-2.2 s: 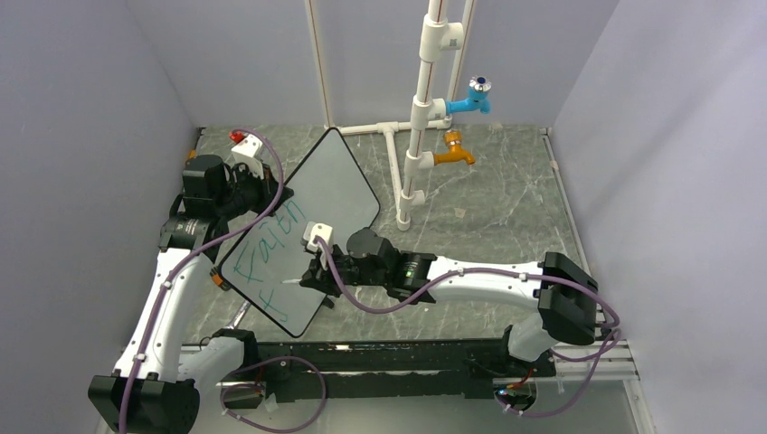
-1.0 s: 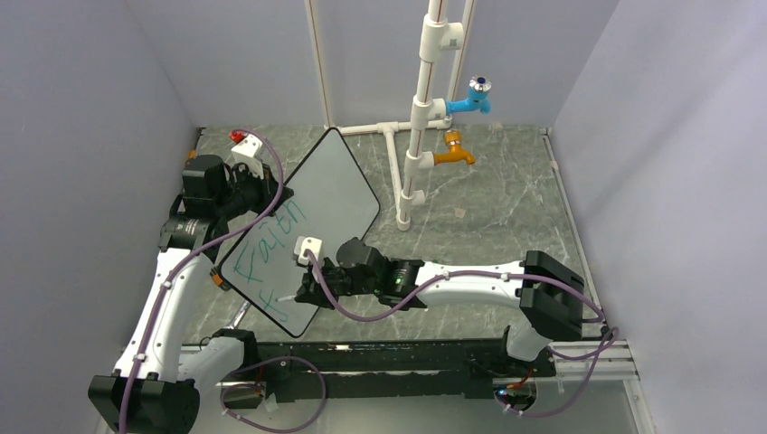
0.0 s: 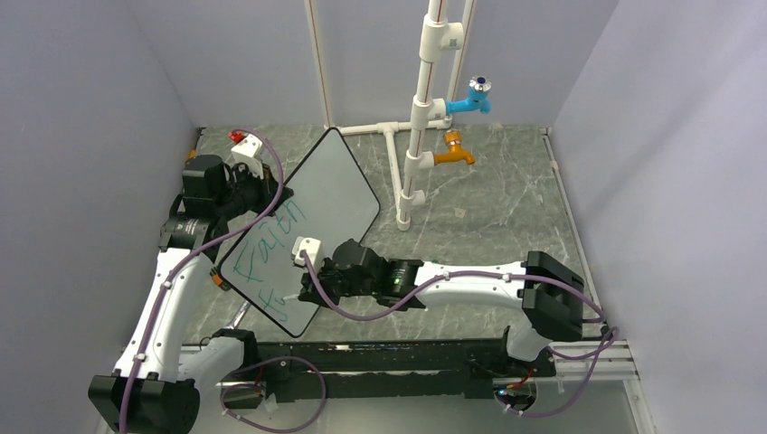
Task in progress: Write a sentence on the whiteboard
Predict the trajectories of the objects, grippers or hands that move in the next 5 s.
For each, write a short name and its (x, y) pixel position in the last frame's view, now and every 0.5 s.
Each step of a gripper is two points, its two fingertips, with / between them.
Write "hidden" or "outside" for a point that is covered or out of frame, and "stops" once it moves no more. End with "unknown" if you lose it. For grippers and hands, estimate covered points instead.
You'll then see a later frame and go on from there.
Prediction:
white marker pen: (304, 295) (300, 289) (306, 294) (313, 293) (314, 281) (313, 286) (309, 288) stops

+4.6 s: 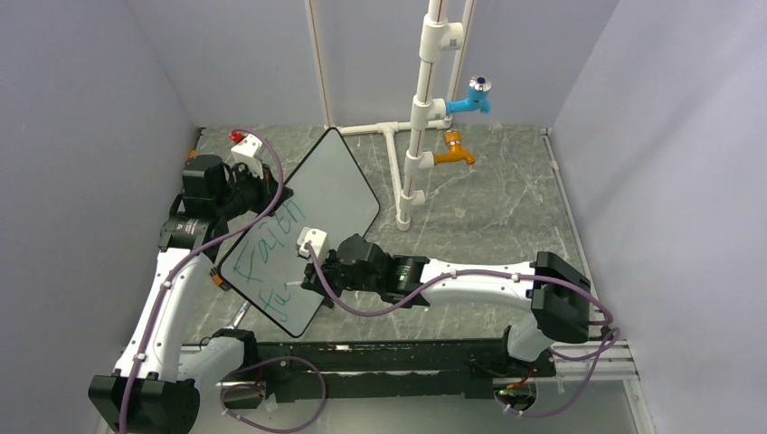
white marker pen: (308, 282) (306, 288) (313, 289) (320, 283) (323, 274) (323, 276) (318, 274) (307, 270) (309, 274) (317, 283) (321, 285)
robot's right gripper: (302, 283)/(304, 280) (301, 288)/(302, 285) (308, 293)/(309, 290) (314, 282)/(315, 279) (316, 275)/(318, 272) (319, 275)/(320, 272) (313, 274)/(315, 271) (300, 269)/(302, 266) (302, 273)/(303, 269) (313, 285)/(314, 282) (315, 285)/(317, 283)

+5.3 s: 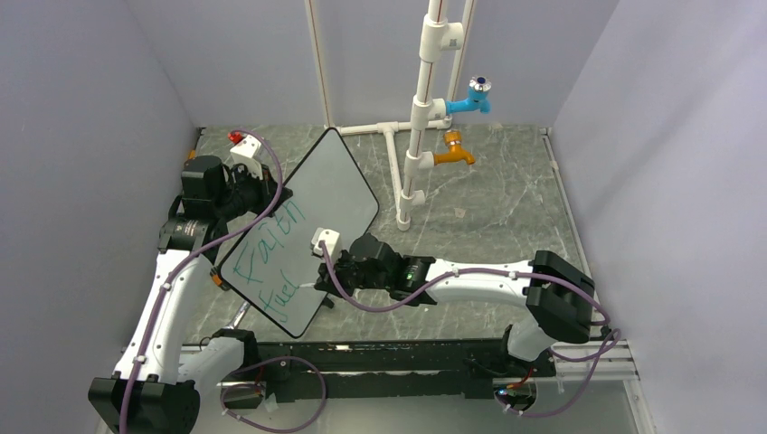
white marker pen: (321, 284) (322, 273) (322, 270) (321, 267) (319, 268) (318, 271) (322, 277) (325, 276) (329, 278) stops
robot's right gripper: (316, 284)/(317, 281) (316, 273)/(317, 270) (316, 268)/(317, 265) (314, 266)/(316, 263) (312, 268)/(314, 265) (310, 272)/(312, 269) (315, 277)/(316, 274) (318, 275)/(320, 272) (325, 277)/(326, 275) (324, 280)/(325, 278) (320, 284)/(321, 281)

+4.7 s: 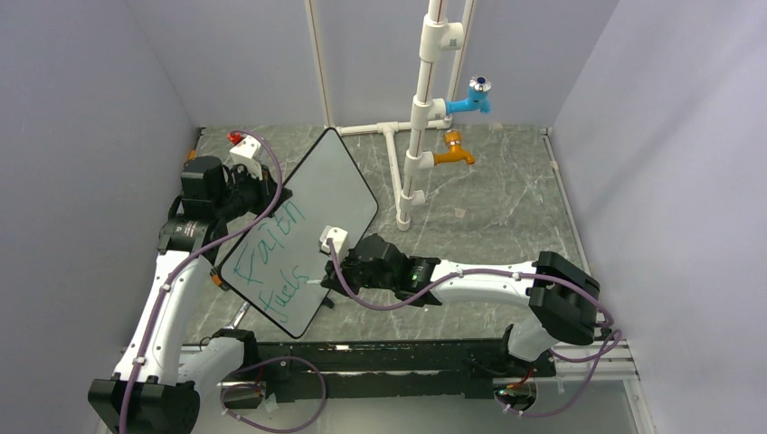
white marker pen: (330, 282) (334, 278) (345, 271) (354, 259) (351, 246) (340, 240) (333, 244) (333, 257) (335, 257) (332, 247) (330, 237)
robot's right gripper: (322, 282)/(323, 279) (325, 281)/(326, 278) (339, 273)/(341, 270) (354, 255)/(356, 253) (346, 245)/(347, 243) (333, 238)/(335, 235) (328, 242)/(329, 239) (327, 260)/(328, 257) (335, 259)/(336, 256) (331, 242)/(333, 240) (324, 235)/(326, 233)

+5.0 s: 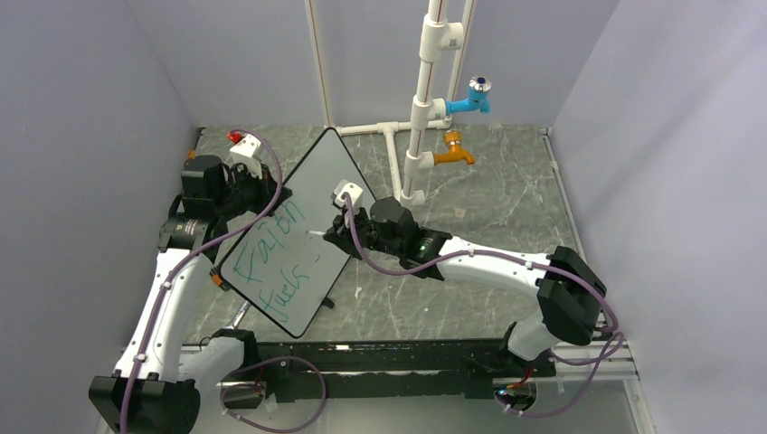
white marker pen: (330, 236) (328, 250) (338, 264) (344, 258) (343, 249) (337, 241) (340, 247) (340, 242) stops
robot's right gripper: (324, 235)/(326, 233) (323, 251)/(325, 249) (333, 264)/(334, 262) (338, 258)/(340, 255) (337, 248)/(339, 246) (330, 240)/(332, 237) (334, 246)/(336, 244) (337, 245)/(340, 242) (332, 233)/(334, 231) (330, 235)/(332, 233) (330, 244)/(332, 242)

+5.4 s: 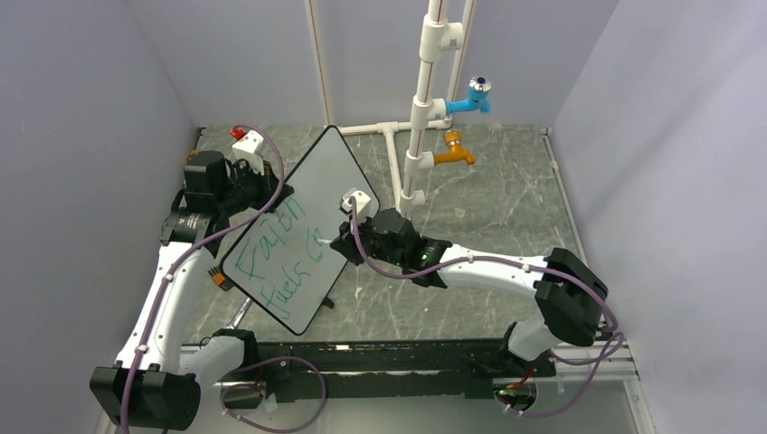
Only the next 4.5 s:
white marker pen: (338, 243) (345, 235) (344, 231) (342, 231) (347, 238) (345, 226) (347, 226) (351, 233) (357, 236) (363, 232)
robot's right gripper: (331, 244)/(333, 242) (339, 234)/(341, 232) (339, 229)/(341, 227) (335, 229)/(337, 227) (343, 240)/(345, 238) (339, 224)/(341, 222) (338, 221)/(340, 219) (346, 233)/(348, 231) (351, 238)/(353, 236) (358, 230)/(360, 228)

